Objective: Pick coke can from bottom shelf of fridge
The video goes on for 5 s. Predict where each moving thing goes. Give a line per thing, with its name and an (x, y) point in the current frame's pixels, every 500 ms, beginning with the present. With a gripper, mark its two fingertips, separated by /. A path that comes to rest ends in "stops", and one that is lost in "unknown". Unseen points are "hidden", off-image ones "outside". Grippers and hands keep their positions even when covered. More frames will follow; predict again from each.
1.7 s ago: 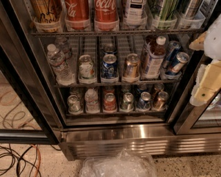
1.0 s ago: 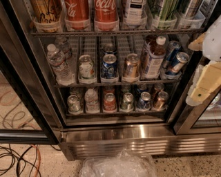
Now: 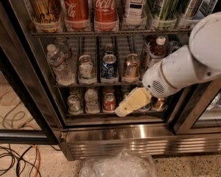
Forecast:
robot gripper: (117, 114)/(146, 79) (116, 109)/(145, 77) (112, 110)/(142, 80) (101, 122)/(136, 95) (97, 125)/(134, 101) (96, 121)/(134, 101) (96, 120)/(134, 100) (96, 120)/(134, 101) (91, 121)/(129, 104) (90, 119)/(127, 104) (91, 117)/(128, 104)

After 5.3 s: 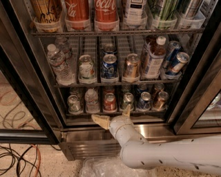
robot gripper: (92, 116)/(129, 105) (90, 116)/(127, 106) (90, 115)/(125, 107) (89, 114)/(125, 108) (89, 113)/(125, 108) (92, 111)/(123, 107) (95, 109)/(119, 106) (95, 108)/(119, 105) (96, 107)/(119, 104) (97, 105)/(118, 102) (98, 103)/(118, 101)

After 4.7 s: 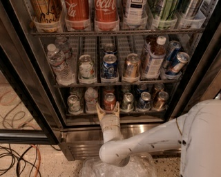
red coke can: (109, 102) (109, 102) (109, 102) (109, 102) (109, 102) (109, 101) (109, 99) (110, 97) (113, 99) (118, 103) (117, 105)
robot gripper: (97, 104)/(118, 102) (99, 103)/(118, 101) (100, 102)/(117, 100) (101, 100)/(118, 99) (101, 100)/(117, 99) (101, 99)/(117, 98) (101, 98)/(118, 97) (102, 96)/(119, 95) (104, 98)/(122, 97) (108, 103)/(127, 101) (107, 106)/(127, 103)

